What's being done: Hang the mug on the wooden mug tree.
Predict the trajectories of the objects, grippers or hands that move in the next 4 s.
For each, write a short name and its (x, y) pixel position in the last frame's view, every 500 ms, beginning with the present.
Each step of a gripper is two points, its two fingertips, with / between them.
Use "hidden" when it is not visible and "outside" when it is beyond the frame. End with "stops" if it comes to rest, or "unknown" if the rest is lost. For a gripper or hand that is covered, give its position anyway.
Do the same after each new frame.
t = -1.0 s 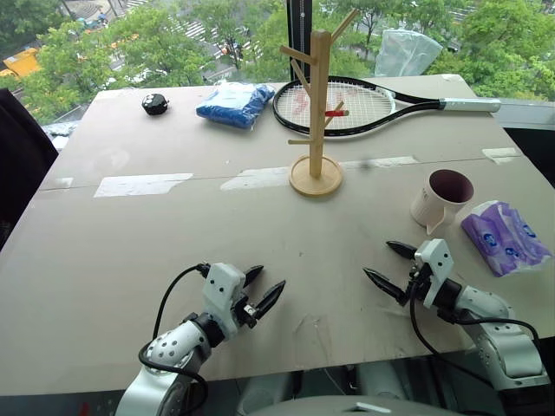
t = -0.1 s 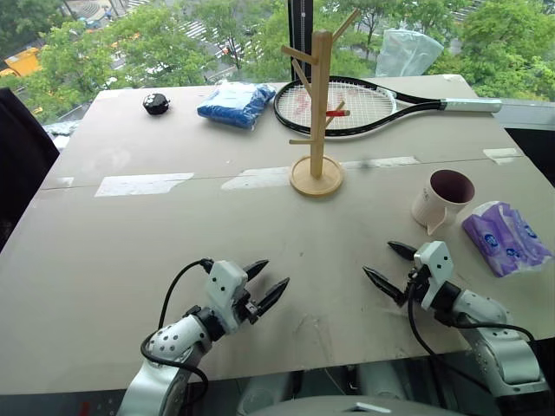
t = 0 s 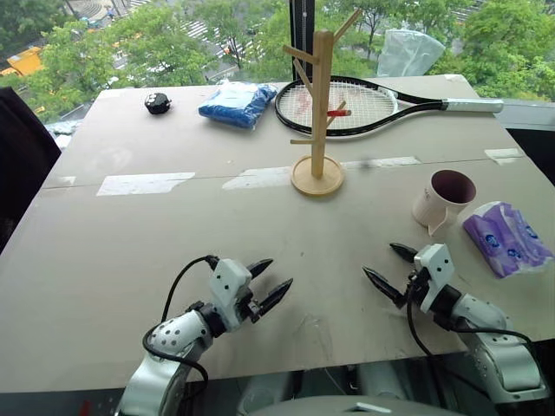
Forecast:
pale pink mug: (442, 201) (443, 200) (444, 199) (431, 199) (405, 210) (374, 158) (358, 152) (342, 147) (324, 143)
left gripper: (273, 259)/(293, 279) (284, 249)/(300, 273) (295, 239)/(307, 266) (305, 231)/(314, 262) (301, 227)/(311, 257) (292, 187)/(314, 207) (289, 193)/(311, 211) (285, 199)/(308, 215) (277, 215)/(301, 231)
right gripper: (362, 267)/(389, 244) (390, 251)/(419, 235) (418, 235)/(449, 227) (441, 222)/(470, 220) (428, 214)/(440, 213) (393, 144)/(396, 133) (388, 143)/(397, 128) (384, 143)/(397, 123) (374, 177)/(388, 155)

